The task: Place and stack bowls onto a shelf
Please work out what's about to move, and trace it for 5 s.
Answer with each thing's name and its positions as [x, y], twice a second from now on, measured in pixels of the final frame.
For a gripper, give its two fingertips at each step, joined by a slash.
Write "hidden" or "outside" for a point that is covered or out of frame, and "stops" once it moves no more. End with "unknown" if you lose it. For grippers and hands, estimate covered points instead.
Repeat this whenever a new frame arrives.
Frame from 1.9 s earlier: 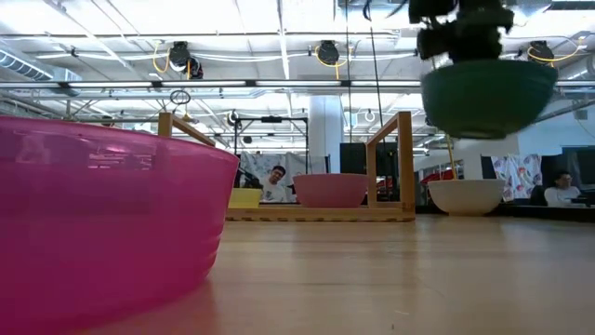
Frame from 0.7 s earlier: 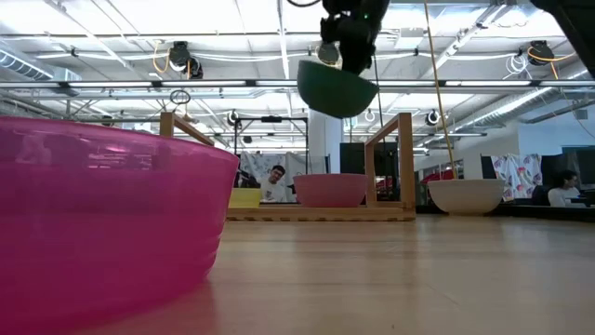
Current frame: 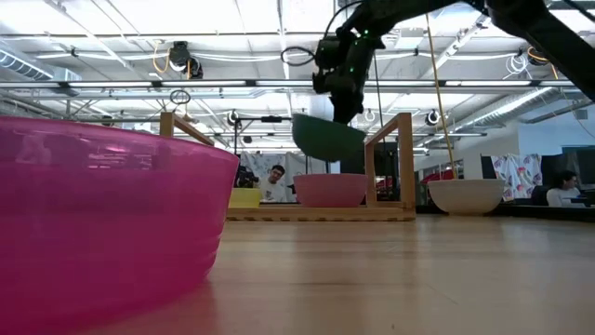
green bowl: [328, 138] [329, 159] [330, 169] [332, 179] [332, 182] stops
robot's left gripper: outside outside outside outside outside outside outside [190, 7]/outside outside [68, 99]/[71, 74] [73, 132]/[75, 117]
robot's right gripper: [335, 136]/[335, 136] [336, 158]/[336, 158] [338, 167]/[338, 167] [338, 167]/[339, 168] [338, 160]/[338, 160] [328, 87]/[329, 87] outside outside outside stops

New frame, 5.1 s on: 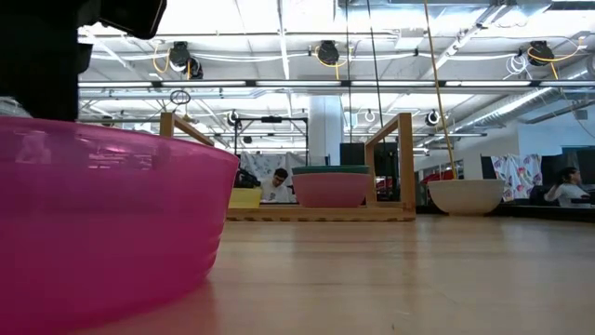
translucent magenta bowl: [104, 221] [107, 193] [107, 163] [97, 128] [118, 96] [169, 83] [219, 70] [236, 103] [242, 142] [237, 155] [235, 160]
robot's left gripper: [58, 133]/[59, 116] [31, 178]/[28, 163] outside outside [95, 128]/[95, 127] [174, 60]/[175, 60] [209, 65]/[209, 65] [218, 112]/[218, 112] [227, 145]/[227, 145] [217, 155]/[217, 155] [219, 159]/[219, 159]

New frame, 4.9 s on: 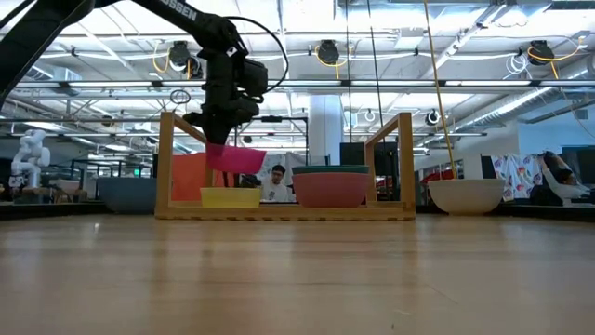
translucent magenta bowl: [235, 159] [234, 164] [233, 169] [232, 174] [230, 186] stops
robot's left gripper: [218, 156]/[218, 156] [219, 170]/[220, 170] [218, 170]/[219, 170] [218, 170]/[219, 170] [216, 168]/[220, 168] [229, 113]/[233, 111] [223, 34]/[226, 29] [202, 12]/[206, 7] outside [269, 19]/[274, 14] [248, 90]/[253, 88]

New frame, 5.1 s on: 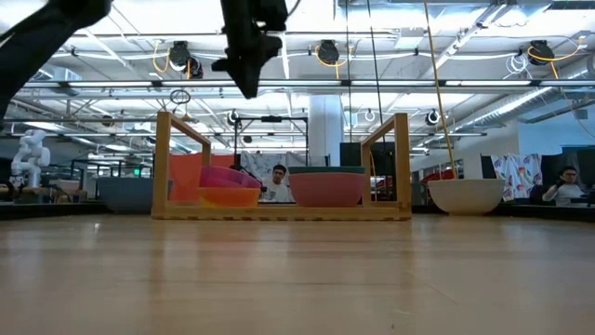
robot's left gripper: [250, 100]/[254, 98] [254, 129]/[259, 128] [239, 151]/[244, 151] [228, 163]/[231, 164] [231, 163]/[233, 165] [230, 164]/[232, 165] [231, 168]/[233, 169] [219, 185]/[221, 186] [220, 174]/[222, 175] [222, 165]/[224, 166] [233, 157]/[233, 157]

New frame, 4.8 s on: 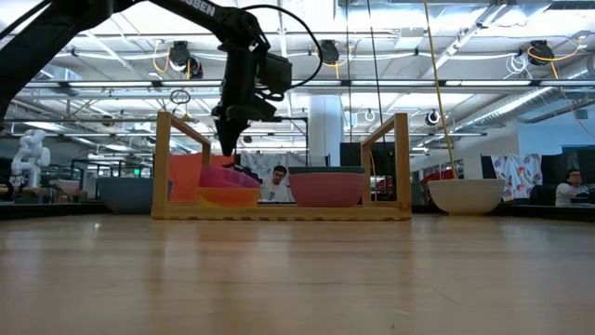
translucent magenta bowl: [229, 183] [229, 183] [229, 183] [228, 184] [226, 184] [224, 184] [224, 190] stops
robot's left gripper: [226, 156]/[228, 157] [243, 158]/[243, 158] [243, 164]/[243, 164] [237, 176]/[237, 176] [244, 174]/[244, 174] [236, 175]/[236, 175] [237, 187]/[237, 187] [255, 81]/[255, 81] [205, 14]/[206, 14] [198, 1]/[198, 0] [198, 1]/[198, 0]
robot's right gripper: outside outside outside outside outside outside outside outside outside outside [441, 73]/[443, 74]

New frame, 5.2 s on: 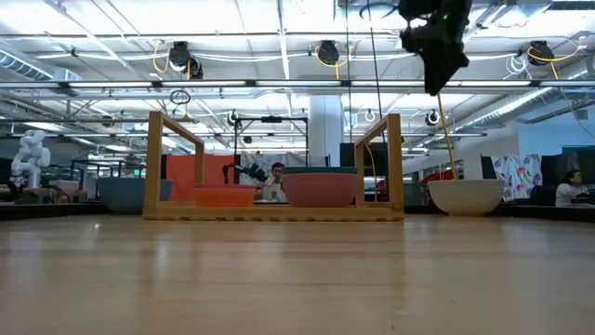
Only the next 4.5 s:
robot's right gripper: [425, 93]/[429, 95] [429, 142]/[437, 143] [422, 164]/[430, 165] [438, 177]/[446, 177] [439, 180]/[446, 180] [422, 166]/[427, 168] [425, 168]/[432, 169] [426, 177]/[433, 178] [428, 188]/[434, 189] [441, 185]/[441, 185]

